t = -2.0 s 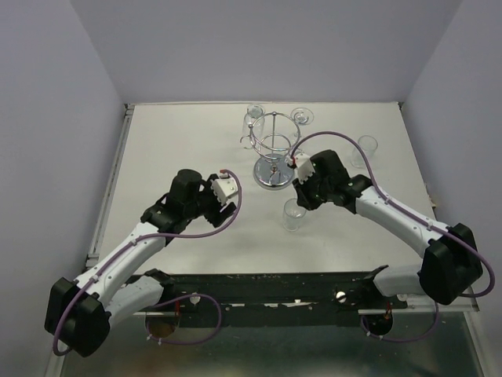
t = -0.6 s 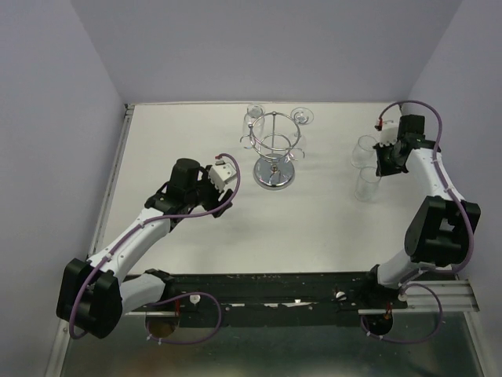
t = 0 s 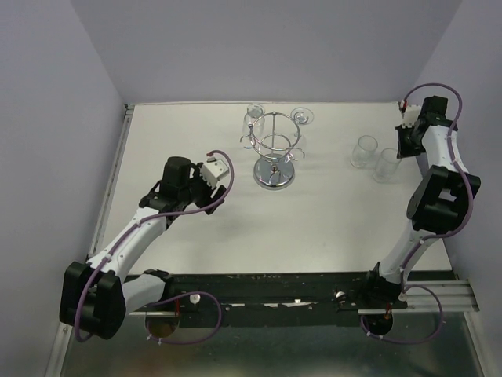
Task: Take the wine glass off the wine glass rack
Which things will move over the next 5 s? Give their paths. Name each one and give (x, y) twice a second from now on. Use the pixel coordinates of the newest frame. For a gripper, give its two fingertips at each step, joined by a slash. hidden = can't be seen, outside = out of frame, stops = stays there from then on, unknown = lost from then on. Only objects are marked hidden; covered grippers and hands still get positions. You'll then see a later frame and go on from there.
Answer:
short clear glass: (387, 166) (390, 152) (388, 152) (387, 152) (387, 152) hidden hidden hidden (387, 152) stops
robot's left gripper: (212, 186)/(224, 200) (207, 187)/(219, 202) (207, 186)/(219, 201) (207, 183)/(224, 200) (209, 182)/(227, 197) (210, 181)/(228, 195) (209, 174)/(227, 188) (197, 164)/(214, 184) (189, 171)/(206, 191) (188, 174)/(204, 194) (186, 174)/(201, 194)
robot's right gripper: (400, 157)/(400, 157) (402, 145)/(402, 145) (399, 144)/(401, 144) (394, 143)/(402, 144) (384, 127)/(405, 127) (347, 123)/(361, 119) (327, 128)/(341, 115) (317, 135)/(326, 122) (300, 135)/(306, 123) (295, 133)/(301, 124) (294, 131)/(298, 125)

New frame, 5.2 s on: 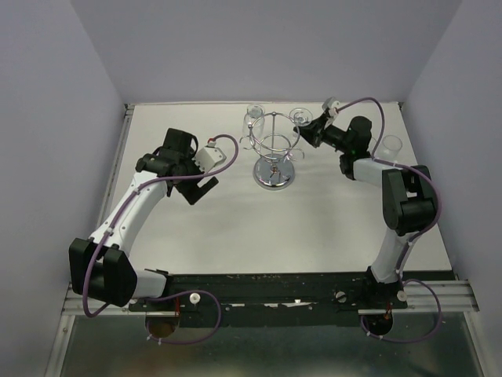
clear stemmed wine glass: (298, 134) (299, 132) (299, 130) (301, 126) (304, 122) (311, 124) (323, 140) (325, 187) (319, 226) (311, 230) (306, 239)
robot's left gripper: (184, 176)/(200, 197) (185, 178)/(200, 198) (186, 178)/(201, 198) (186, 179)/(202, 199) (186, 181)/(201, 201) (187, 174)/(203, 195) (205, 163)/(220, 186) (219, 175)/(231, 200) (238, 183)/(246, 206) (265, 202)/(269, 218) (283, 206)/(286, 220)
robot's right gripper: (295, 127)/(295, 127) (297, 123)/(297, 123) (298, 123)/(298, 123) (299, 116)/(299, 116) (304, 111)/(304, 111) (312, 114)/(312, 114) (320, 133)/(320, 133) (319, 184)/(319, 184) (309, 206)/(309, 206) (301, 214)/(301, 214) (298, 224)/(298, 224)

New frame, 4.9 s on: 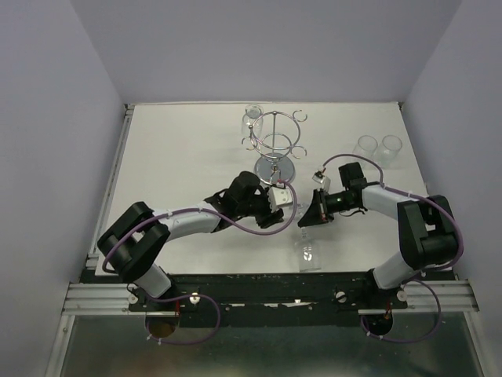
clear stemmed wine glass: (307, 239) (304, 243) (304, 245) (307, 247) (290, 251) (282, 242) (282, 240) (287, 236) (288, 230) (284, 223) (279, 217)
robot's left gripper: (281, 207)/(284, 221) (291, 206)/(293, 214) (292, 216)/(292, 218) (291, 221)/(291, 221) (271, 229)/(271, 229) (261, 223)/(261, 223) (260, 221)/(260, 221) (263, 219)/(263, 219) (265, 216)/(265, 216) (261, 213)/(267, 217) (259, 214)/(264, 219)
robot's right gripper: (299, 224)/(299, 224) (296, 228)/(296, 228) (296, 230)/(296, 230) (292, 222)/(300, 226) (295, 216)/(302, 214) (305, 218)/(309, 205) (305, 232)/(305, 212) (306, 243)/(303, 219) (298, 244)/(298, 221) (289, 231)/(291, 211) (279, 213)/(280, 200)

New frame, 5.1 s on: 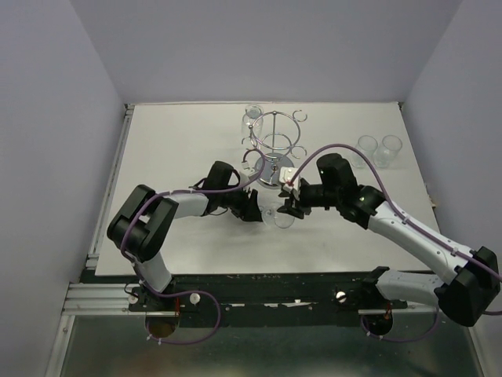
clear stemmed wine glass: (278, 216) (276, 209) (274, 206) (271, 205) (265, 204) (262, 201) (264, 201) (276, 206) (292, 209) (311, 204) (334, 196)
robot's left gripper: (258, 214)/(264, 219) (256, 213)/(264, 220) (251, 210)/(262, 220) (246, 207)/(260, 217) (238, 200)/(253, 210) (240, 204)/(253, 213) (238, 204)/(251, 213) (232, 195)/(246, 203) (231, 191)/(245, 199) stops
robot's right gripper: (277, 209)/(279, 196) (273, 201)/(274, 190) (273, 201)/(274, 195) (271, 199)/(271, 192) (266, 195)/(267, 187) (264, 194)/(265, 184) (265, 188)/(268, 178) (274, 188)/(276, 183) (291, 192)/(292, 188) (314, 186)/(316, 182) (341, 175)/(343, 172)

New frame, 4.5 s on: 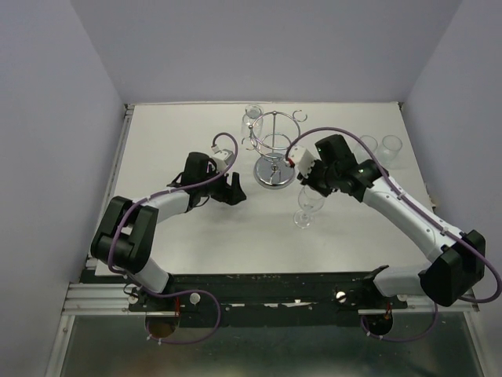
clear stemmed wine glass: (309, 205) (333, 196) (356, 188) (378, 179) (393, 170) (398, 167) stops
robot's left gripper: (231, 190)/(246, 196) (231, 191)/(246, 197) (231, 192)/(246, 198) (231, 191)/(246, 198) (231, 191)/(245, 197) (231, 191)/(246, 197) (229, 186)/(244, 192) (226, 181)/(241, 187) (217, 160)/(232, 166) (213, 128)/(229, 136) (223, 116)/(236, 131)
robot's right gripper: (313, 186)/(314, 183) (339, 175)/(342, 173) (366, 170)/(372, 165) (394, 166)/(403, 161) (408, 160)/(419, 156) (414, 158)/(425, 153) (413, 157)/(425, 153) (416, 150)/(431, 145) (405, 126)/(426, 120) (316, 129)/(329, 117) (306, 132)/(318, 120)

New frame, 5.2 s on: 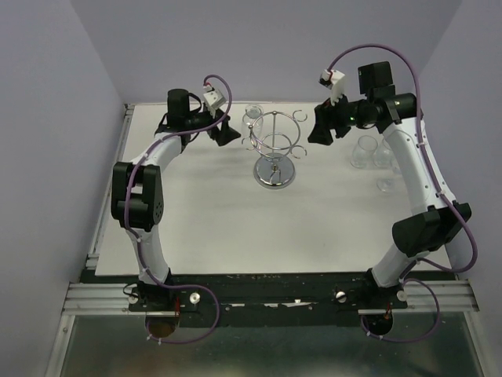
robot's left gripper: (230, 117)/(240, 134) (245, 114)/(255, 132) (249, 116)/(259, 133) (250, 117)/(259, 129) (249, 122)/(258, 133) (249, 122)/(258, 133) (249, 121)/(258, 132) (249, 120)/(258, 131) (251, 117)/(260, 129) (253, 119)/(263, 135) (255, 117)/(264, 131)
robot's right gripper: (308, 140)/(320, 128) (310, 155)/(321, 144) (309, 160)/(320, 147) (307, 166)/(317, 153) (307, 165)/(318, 151) (307, 165)/(318, 151) (307, 164)/(318, 150) (307, 164)/(317, 150) (306, 165)/(316, 150) (309, 169)/(319, 153) (307, 172)/(316, 156)

